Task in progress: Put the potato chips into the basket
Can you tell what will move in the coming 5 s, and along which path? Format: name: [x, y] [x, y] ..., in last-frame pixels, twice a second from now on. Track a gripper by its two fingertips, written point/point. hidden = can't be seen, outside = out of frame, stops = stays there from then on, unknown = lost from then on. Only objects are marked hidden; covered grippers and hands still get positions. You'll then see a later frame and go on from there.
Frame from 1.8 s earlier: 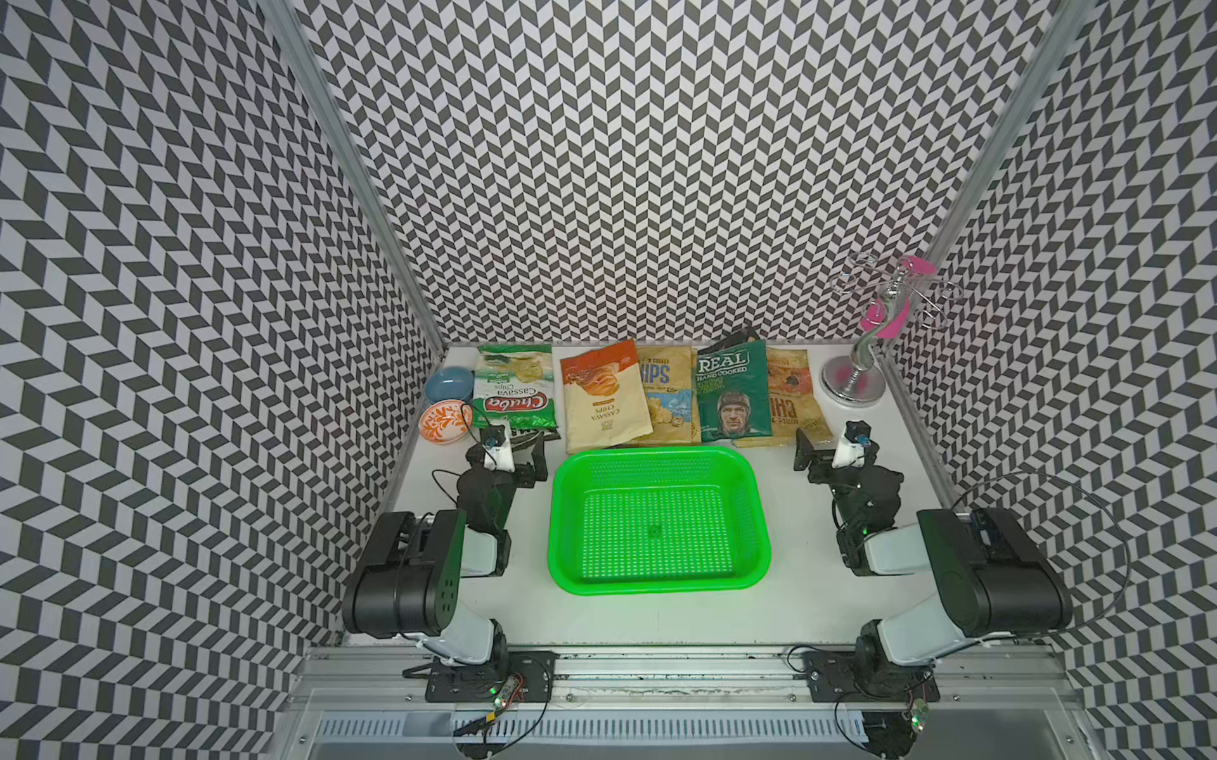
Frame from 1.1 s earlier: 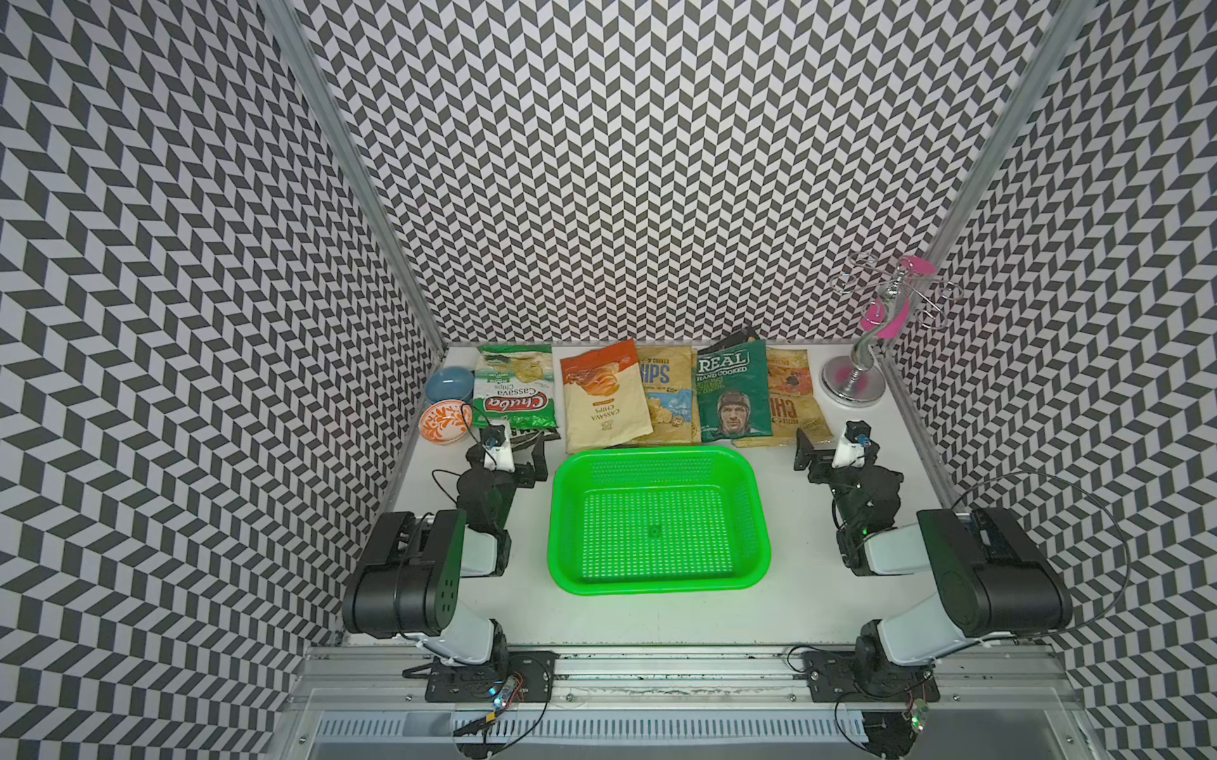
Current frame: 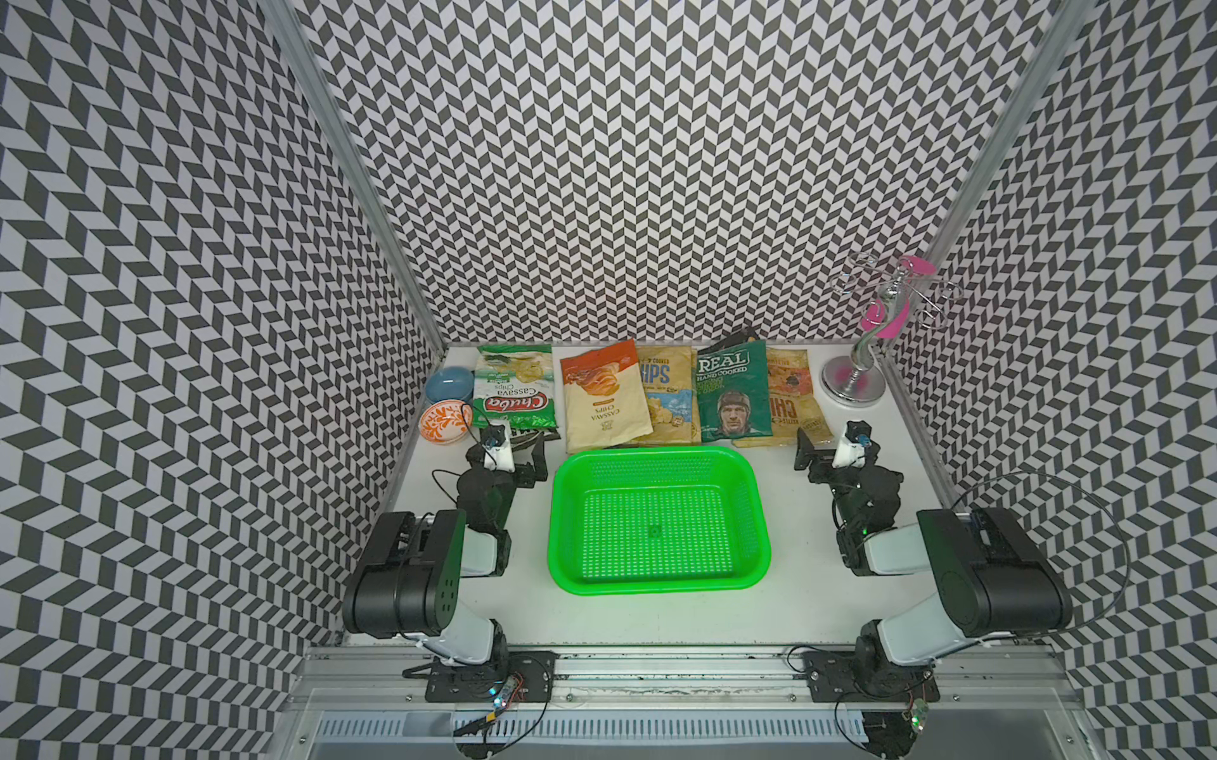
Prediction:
dark green REAL chips bag: [732, 391] [732, 391] [732, 391] [732, 391] [732, 391] [732, 391] [750, 364] [753, 348] [686, 397] [640, 483] [635, 519]
robot's left gripper: [497, 434]/[543, 437] [494, 399]/[542, 405] [503, 406]/[550, 421] [515, 440]/[557, 456] stops
robot's right gripper: [800, 430]/[848, 429] [827, 385]/[875, 400] [802, 406]/[836, 427] [770, 413]/[801, 428] [754, 399]/[774, 410] [748, 399]/[758, 404] [755, 380]/[756, 380] [762, 344]/[763, 344] [687, 397]/[688, 396] [652, 501]/[653, 500] [661, 524]/[662, 522]

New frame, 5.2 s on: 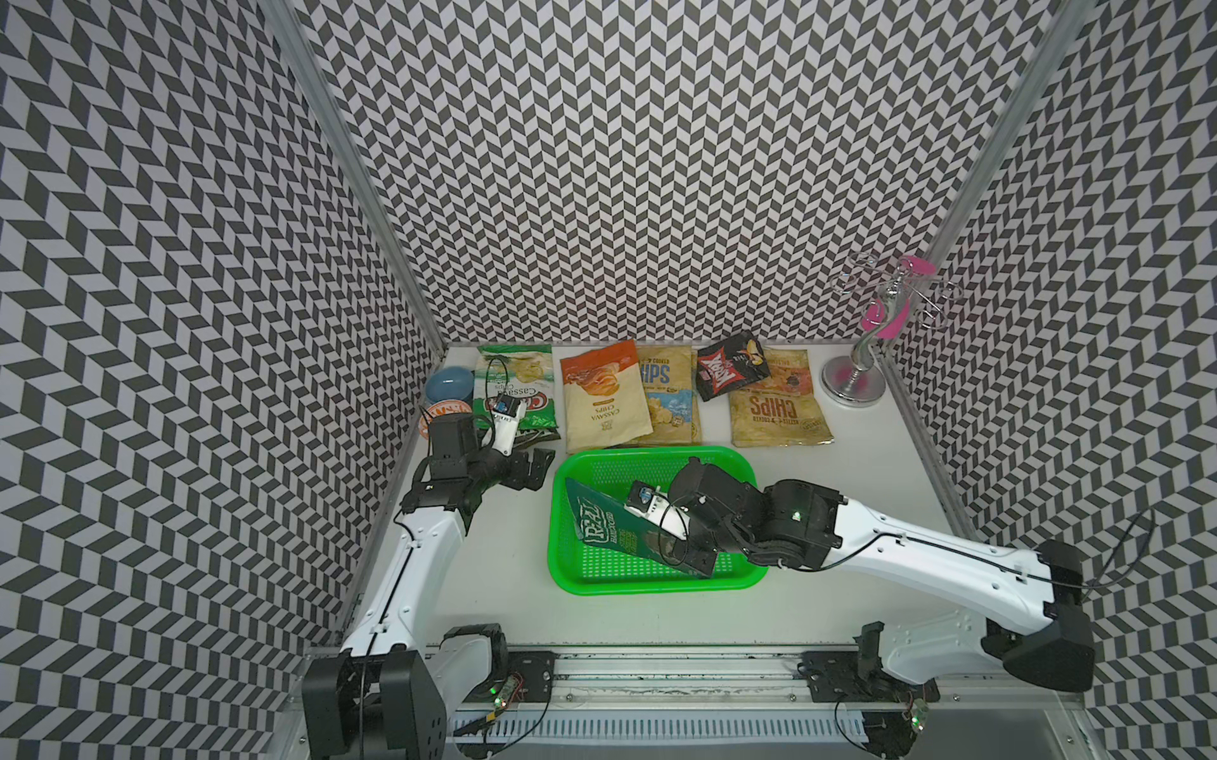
dark green REAL chips bag: [633, 526] [638, 540] [642, 552] [641, 565] [643, 555] [645, 537] [647, 528] stops
robot's right gripper: [664, 530]/[665, 528] [671, 538]/[671, 536] [686, 548]/[687, 546] [684, 561]/[685, 559] [676, 566]/[676, 564] [669, 552]/[671, 531] [667, 473]/[688, 439] [712, 411]/[748, 398] [758, 401]/[781, 413] [740, 372]/[757, 385] [736, 378]/[752, 391]

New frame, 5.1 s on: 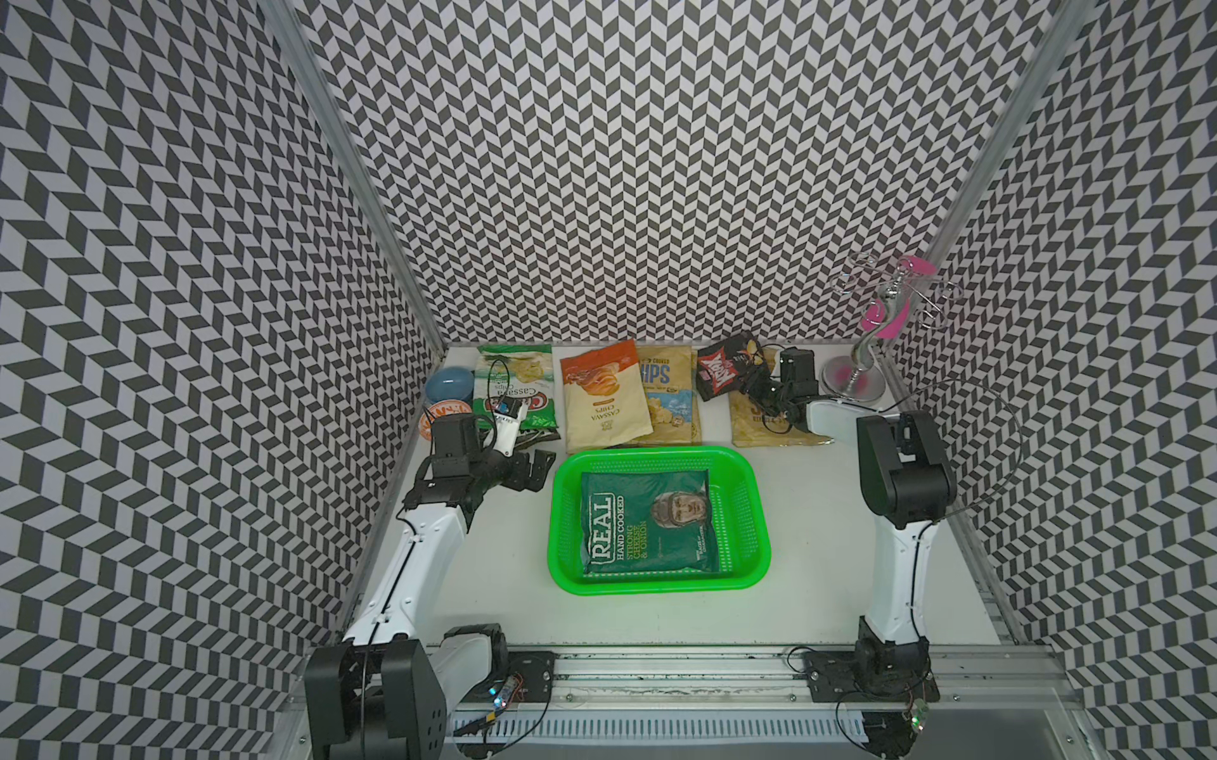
black Krax chips bag: [732, 365] [731, 365] [728, 362] [726, 361] [726, 361] [726, 361] [726, 361] [722, 361] [722, 355] [724, 345] [705, 379]
robot's right gripper: [736, 377]/[751, 391] [734, 372]/[748, 386] [731, 368]/[743, 381] [736, 374]/[737, 375] [748, 356]/[759, 369] [751, 364]/[763, 378] [739, 358]/[751, 371] [734, 354]/[744, 365] [736, 361]/[736, 362] [754, 320]/[755, 321] [773, 328]/[774, 329]

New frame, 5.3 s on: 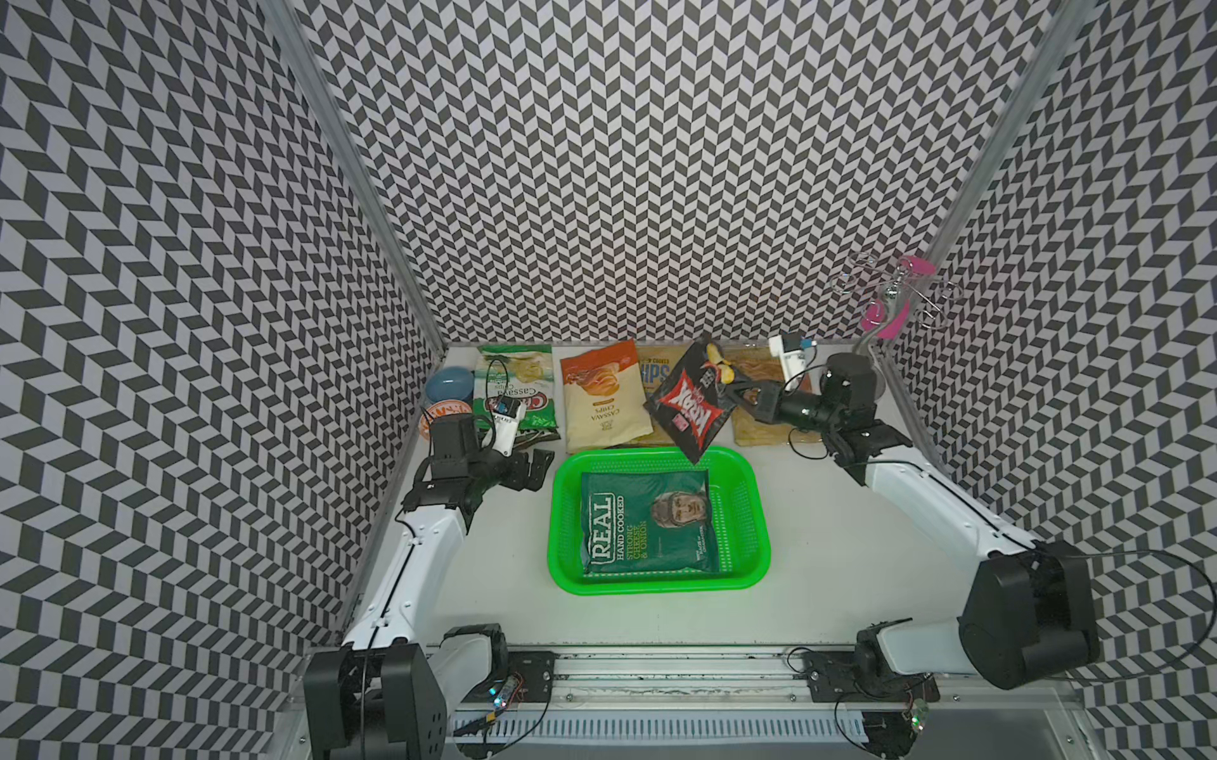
black Krax chips bag: [694, 399] [645, 472] [618, 523] stops
robot's right gripper: [728, 388]/[728, 388] [666, 463]/[666, 463] [638, 513]/[638, 512] [633, 524]/[634, 521] [639, 489]/[656, 470] [640, 471]/[657, 454] [730, 422]/[749, 428] [784, 430]/[798, 449] [790, 428]/[800, 448] [791, 417]/[797, 436] [798, 419]/[799, 420]

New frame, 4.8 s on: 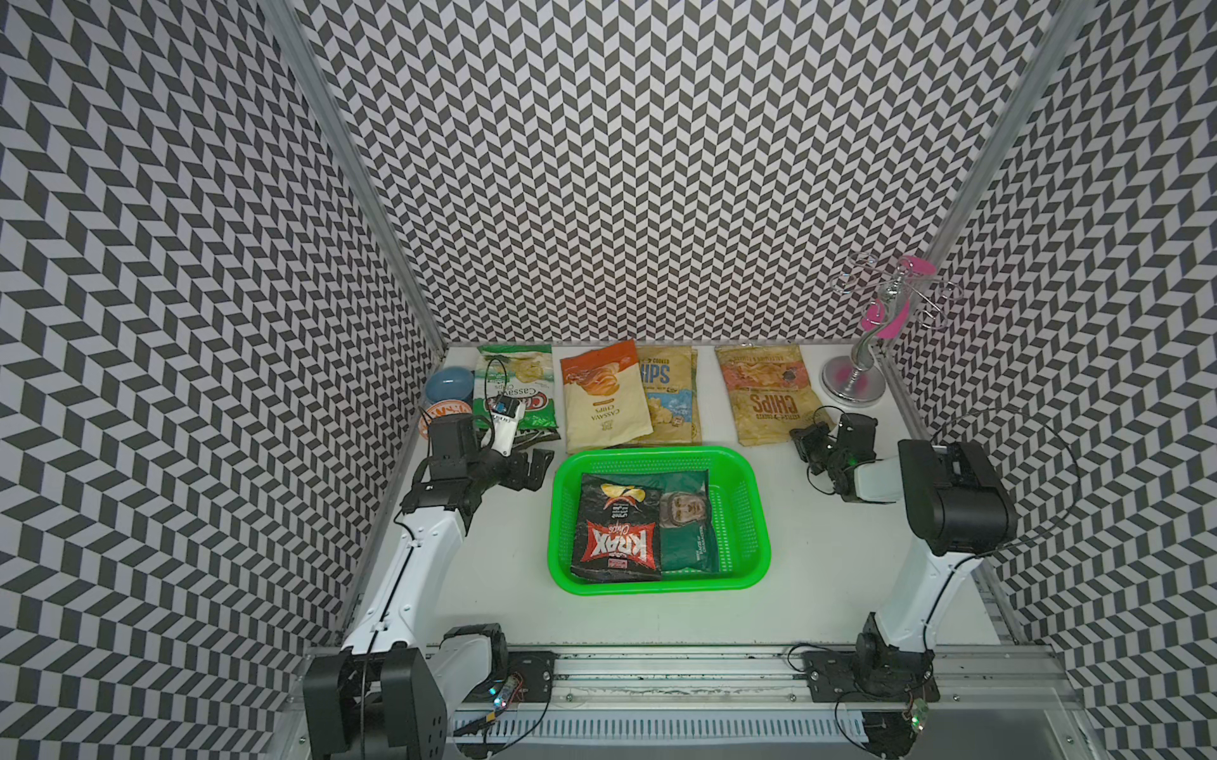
tan chips bag with red lettering: [772, 395] [806, 361] [746, 360] [696, 389] [660, 462] [616, 522] [607, 536] [608, 545] [612, 539] [623, 527] [639, 521]
robot's right gripper: [793, 431]/[793, 433] [805, 365]/[806, 365] [759, 332]/[760, 332] [700, 376]/[700, 375] [656, 456]/[656, 455] [616, 515]/[616, 514] [607, 539]/[606, 537] [611, 552]/[610, 551] [618, 552]/[618, 551] [638, 526]/[638, 525] [662, 502]/[681, 483]

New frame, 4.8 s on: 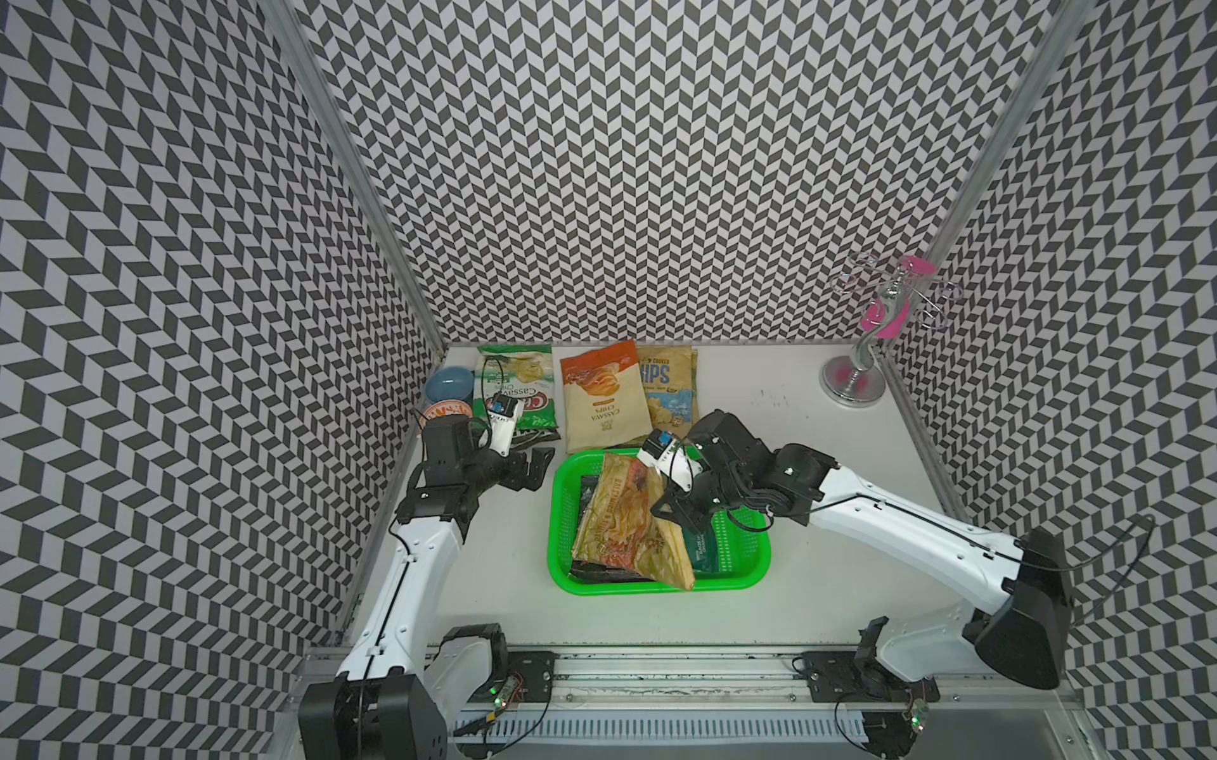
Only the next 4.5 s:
tan chips bag with red lettering: [633, 521] [648, 522] stops
robot's right gripper: [653, 511]/[659, 502] [672, 481]/[700, 460] [662, 486]/[688, 461] [666, 557]/[686, 536] [678, 541]/[705, 520] [669, 519]/[689, 501] [686, 563]/[692, 557] [694, 571]/[701, 565] [676, 534]/[686, 524] [619, 485]/[637, 472]

